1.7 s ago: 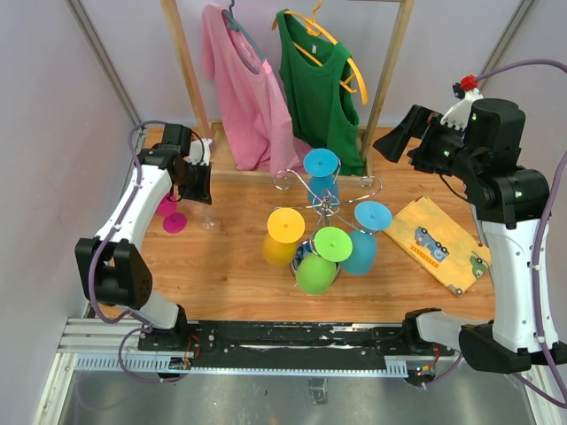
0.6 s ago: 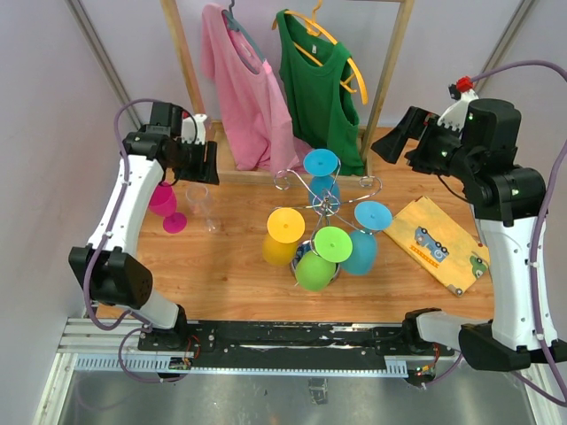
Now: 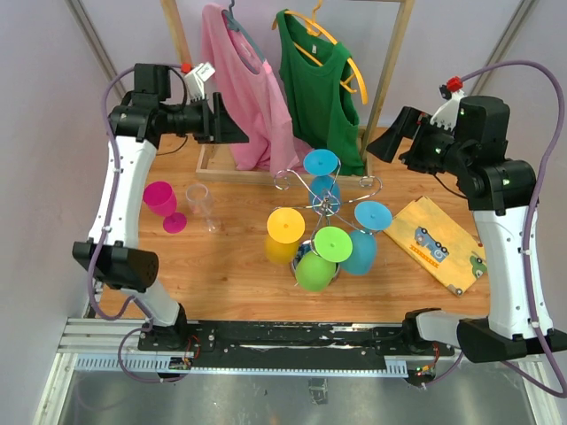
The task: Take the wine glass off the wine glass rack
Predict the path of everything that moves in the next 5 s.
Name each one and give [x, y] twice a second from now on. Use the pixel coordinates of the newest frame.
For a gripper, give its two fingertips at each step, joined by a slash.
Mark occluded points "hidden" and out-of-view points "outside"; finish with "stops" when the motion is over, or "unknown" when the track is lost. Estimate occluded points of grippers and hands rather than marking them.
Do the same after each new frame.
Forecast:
robot's left gripper: [238, 139]/[249, 138] [283, 151]/[288, 145] [299, 157]/[303, 151] [301, 163]/[306, 156] [304, 158]/[307, 152] [306, 163]/[309, 158] [307, 163]/[309, 159] [308, 166]/[310, 163] [310, 164]/[310, 164] [311, 162]/[311, 162] [311, 160]/[311, 160]
robot's right gripper: [370, 147]/[400, 156] [377, 154]/[408, 162] [380, 159]/[411, 168] [380, 162]/[412, 170] [381, 163]/[412, 172] stops

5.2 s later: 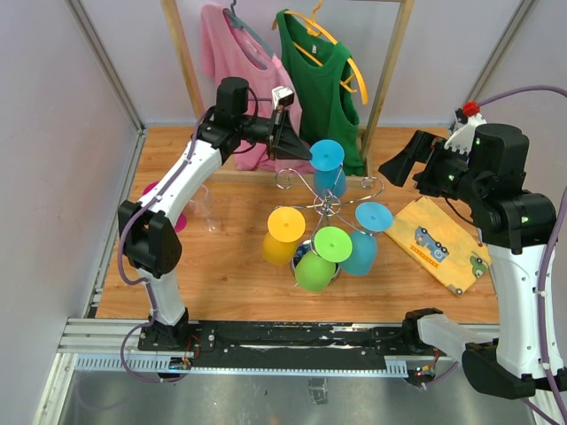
blue wine glass: [329, 170] [331, 168] [332, 167] [340, 172] [338, 174] [331, 174] [316, 170] [287, 158] [248, 137] [231, 132] [220, 134]
robot's left gripper: [312, 157]/[312, 157] [314, 156]/[314, 155] [315, 155]/[315, 155] [322, 160]/[322, 160] [320, 163]/[320, 162] [312, 164]/[312, 164] [298, 160]/[298, 159] [268, 150]/[268, 150] [234, 139]/[234, 139] [215, 132]/[215, 132] [220, 153]/[221, 153]
robot's right gripper: [382, 168]/[414, 176] [382, 167]/[414, 176] [383, 168]/[415, 176] [383, 170]/[415, 179] [384, 172]/[416, 180] [384, 171]/[416, 180] [381, 171]/[413, 179] [380, 169]/[411, 177] [373, 163]/[403, 170] [362, 146]/[389, 155] [350, 90]/[374, 97]

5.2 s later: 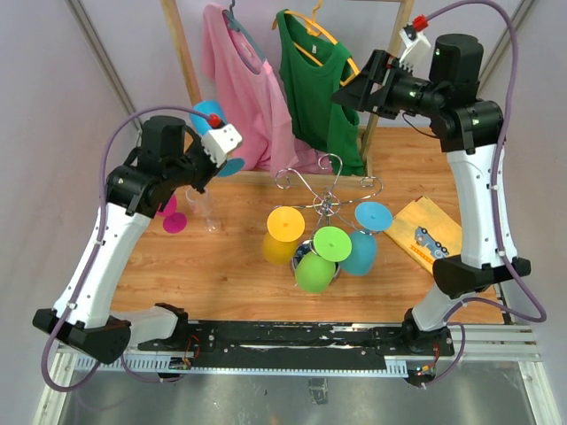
blue wine glass: [215, 135] [217, 139] [215, 132] [207, 103] [239, 116] [248, 117] [253, 115] [250, 105] [244, 100] [242, 101] [238, 100]
robot's left gripper: [218, 167]/[219, 168] [216, 186]/[216, 187] [219, 165]/[219, 166] [220, 122]/[221, 122] [236, 126]/[237, 126] [241, 125]/[241, 125] [228, 124]/[237, 122] [207, 124]/[209, 111] [207, 106]/[202, 100] [217, 98]/[210, 97] [208, 93]/[207, 93]
robot's right gripper: [332, 98]/[355, 104] [319, 112]/[341, 117] [313, 116]/[333, 119] [280, 132]/[297, 129] [267, 122]/[281, 119] [254, 121]/[261, 121] [256, 124]/[256, 124] [264, 101]/[264, 101] [271, 101]/[270, 102] [268, 102]/[268, 102] [281, 97]/[277, 97]

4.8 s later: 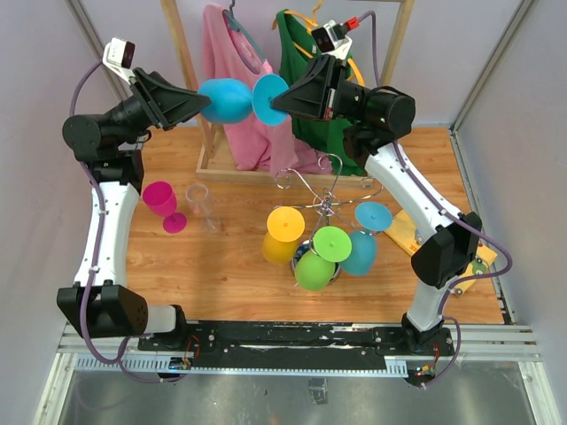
blue wine glass: [242, 101] [232, 99] [219, 95] [203, 95] [218, 142] [225, 172] [228, 193] [232, 204] [235, 210] stops
robot's left gripper: [215, 97]/[210, 97] [199, 96]/[199, 96] [195, 95]/[195, 96] [191, 95]/[191, 95] [214, 140]/[214, 140] [236, 181]/[237, 181] [239, 198]/[239, 198] [245, 203]/[245, 204] [243, 206]/[245, 207] [238, 193]/[254, 202] [227, 143]/[254, 155]
robot's right gripper: [271, 102]/[271, 102] [290, 94]/[270, 97] [298, 111]/[272, 112] [320, 141]/[310, 128] [324, 138]/[327, 133] [347, 135]/[360, 139] [353, 143]/[369, 147] [355, 145]/[370, 148] [359, 146]/[374, 150] [360, 148]/[375, 152] [397, 153]/[411, 170]

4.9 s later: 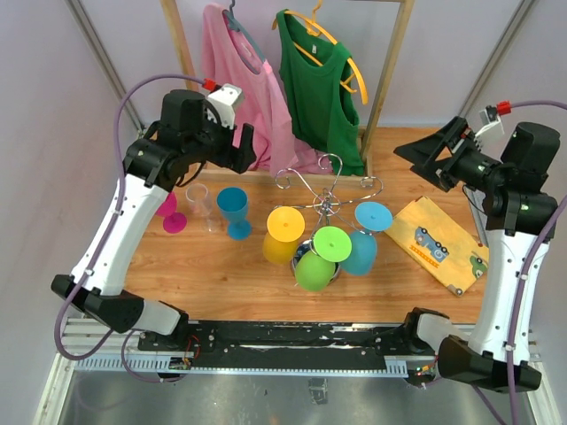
light blue wine glass: [364, 238] [364, 238] [364, 238] [365, 237] [369, 232] [369, 230] [369, 227] [370, 227] [373, 227] stops
robot's left gripper: [228, 144]/[255, 156] [217, 143]/[243, 144] [226, 142]/[249, 141] [227, 142]/[250, 141] [229, 144]/[251, 142] stops
robot's right gripper: [396, 150]/[411, 167] [386, 196]/[394, 208] [383, 215]/[386, 221] [384, 217]/[385, 220] [384, 215]/[384, 216] [383, 213]/[383, 214] [383, 209]/[383, 209] [384, 209]/[384, 210] [388, 207]/[388, 208] [389, 209]/[389, 210] [388, 212]/[388, 213]

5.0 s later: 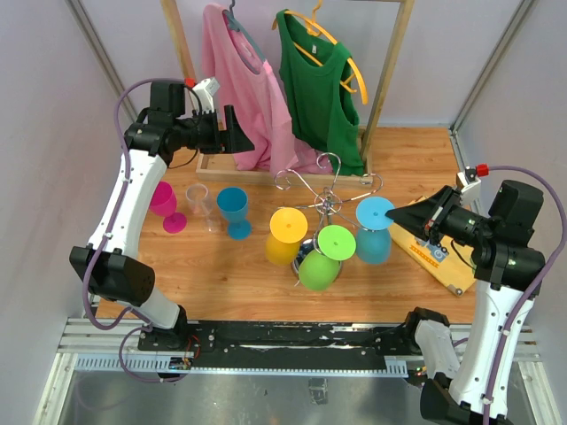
light blue wine glass: [374, 231] [377, 228] [377, 232] [375, 232] [373, 230] [371, 227] [368, 223] [369, 219] [380, 217] [396, 207] [424, 172]
robot's right gripper: [388, 212]/[388, 213] [391, 210]/[391, 211] [390, 213]/[390, 214] [389, 215]/[389, 216] [388, 214]/[388, 215] [387, 211]/[387, 211] [377, 211]/[378, 212] [379, 200]/[379, 201] [385, 196]/[385, 197] [403, 194]/[403, 194] [425, 150]/[425, 150]

